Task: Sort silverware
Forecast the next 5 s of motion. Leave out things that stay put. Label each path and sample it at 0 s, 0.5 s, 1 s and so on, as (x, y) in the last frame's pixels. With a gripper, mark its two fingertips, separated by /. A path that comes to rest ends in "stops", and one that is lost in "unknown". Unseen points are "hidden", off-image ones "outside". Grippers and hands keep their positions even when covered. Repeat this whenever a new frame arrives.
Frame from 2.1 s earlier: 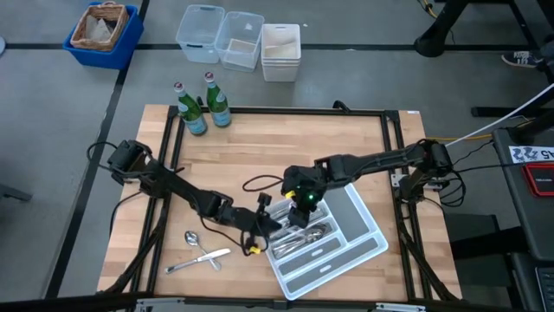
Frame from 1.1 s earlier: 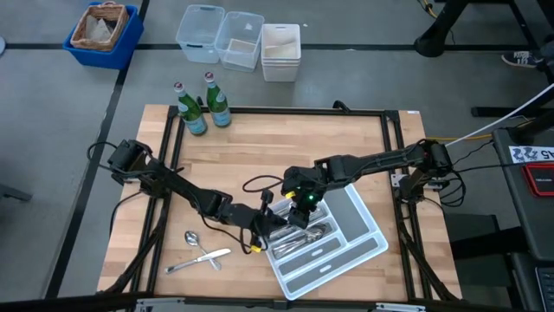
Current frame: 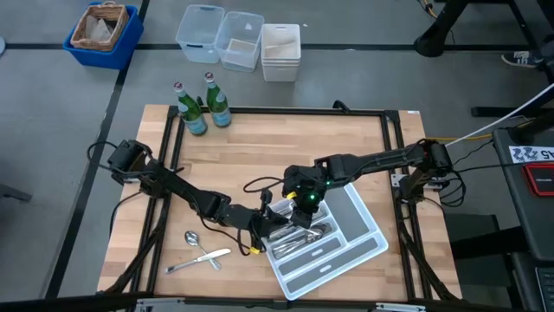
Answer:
silver fork: (299, 224) (298, 225) (293, 226) (290, 225) (288, 224) (288, 220) (287, 212) (283, 198) (285, 184) stops
robot's left gripper: (289, 219)/(289, 219) (289, 218)/(289, 219) (290, 213)/(289, 219) (289, 214)/(289, 219) (289, 216)/(289, 217) (289, 217)/(289, 217) (289, 215)/(289, 215) (286, 199)/(286, 199) (287, 183)/(287, 183) (293, 184)/(293, 184) (293, 184)/(293, 184)
robot's right gripper: (294, 227)/(294, 227) (294, 227)/(294, 227) (291, 224)/(291, 224) (290, 223)/(290, 223) (287, 223)/(287, 223) (286, 222)/(286, 222) (290, 202)/(290, 202) (308, 181)/(308, 181) (333, 177)/(333, 177) (323, 188)/(323, 188) (302, 200)/(303, 196)

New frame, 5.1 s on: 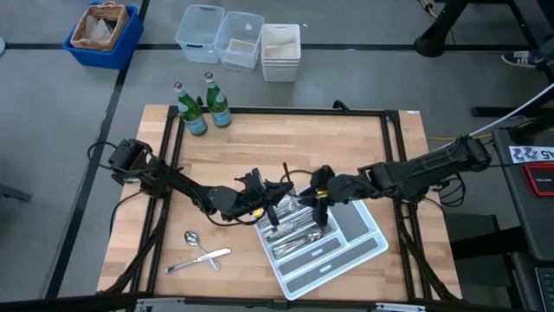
silver fork: (289, 185) (290, 189) (290, 192) (290, 196) (286, 206) (283, 211) stops
robot's left gripper: (293, 184)/(293, 184) (294, 186)/(294, 186) (294, 185)/(294, 185) (294, 192)/(294, 194) (290, 212)/(291, 219) (285, 211)/(287, 216) (284, 211)/(285, 215) (284, 213)/(285, 217) (283, 216)/(284, 220) (250, 231)/(251, 233) (212, 263)/(212, 267)
robot's right gripper: (298, 201)/(300, 195) (294, 200)/(297, 190) (292, 199)/(293, 195) (296, 206)/(296, 206) (319, 202)/(319, 202) (313, 208)/(313, 208) (307, 205)/(307, 205) (305, 201)/(305, 201) (304, 203)/(304, 200) (308, 201)/(307, 197) (292, 196)/(291, 192)

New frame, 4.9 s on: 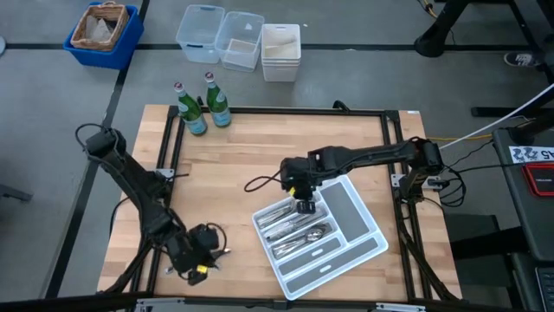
robot's left gripper: (216, 261)/(216, 265) (197, 257)/(198, 260) (197, 259)/(198, 262) (199, 263)/(199, 266) (194, 266)/(194, 269) (191, 263)/(192, 267) (194, 263)/(194, 266) (197, 263)/(198, 267) (195, 258)/(195, 261) stops
robot's right gripper: (294, 197)/(294, 192) (285, 198)/(285, 194) (308, 181)/(307, 176) (341, 166)/(342, 160) (349, 169)/(351, 164) (349, 169)/(351, 164) (348, 171)/(350, 166) (374, 158)/(376, 154) (360, 184)/(360, 181) stops

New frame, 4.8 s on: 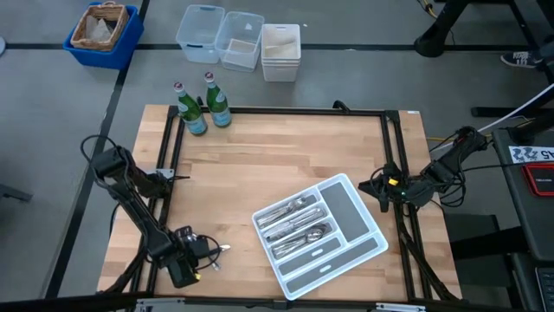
silver table knife: (198, 258) (198, 258) (198, 259) (198, 259) (198, 259) (198, 259) (198, 259) (200, 259) (211, 254) (240, 241) (269, 229)
robot's left gripper: (197, 257)/(197, 261) (197, 257)/(198, 262) (198, 258)/(198, 260) (198, 258)/(198, 260) (198, 257)/(199, 259) (199, 256)/(199, 258) (199, 256)/(200, 257) (200, 255)/(200, 257) (201, 262)/(201, 264) (229, 260)/(230, 262) (281, 231)/(281, 233)
robot's right gripper: (358, 188)/(359, 185) (358, 188)/(359, 185) (360, 189)/(360, 186) (359, 193)/(358, 189) (357, 191)/(356, 187) (348, 188)/(348, 184) stops

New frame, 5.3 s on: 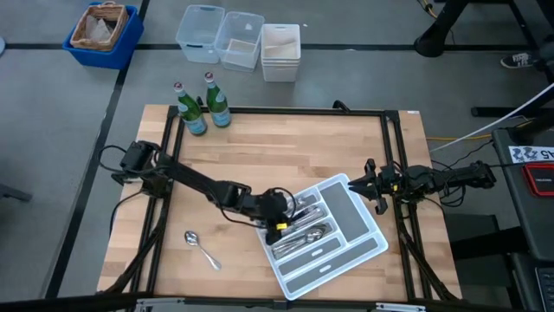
robot's left gripper: (291, 222)/(292, 224) (288, 226)/(288, 228) (289, 224)/(289, 227) (285, 226)/(286, 232) (227, 254)/(232, 258) (194, 261)/(200, 265) (201, 258)/(208, 259) (197, 253)/(204, 254) (195, 249)/(202, 249) (193, 242)/(200, 242) (197, 234)/(204, 234)

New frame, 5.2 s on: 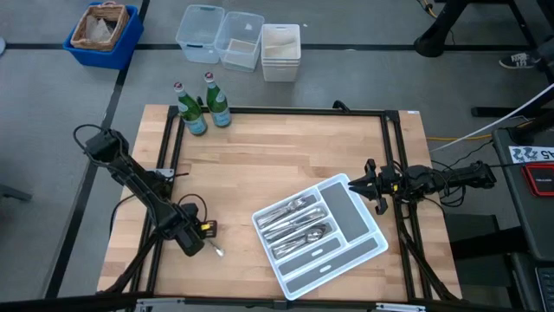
silver spoon: (204, 237) (208, 234) (211, 231) (208, 230) (204, 228) (201, 226) (240, 214) (279, 203) (287, 220) (293, 234) (296, 238)
robot's left gripper: (198, 233)/(205, 233) (204, 233)/(210, 232) (208, 229)/(214, 229) (205, 222)/(212, 221) (202, 220)/(204, 220) (202, 221)/(202, 221) (232, 227)/(232, 227) (279, 201)/(279, 202) (301, 230)/(301, 231) (299, 242)/(299, 242) (297, 244)/(297, 247)

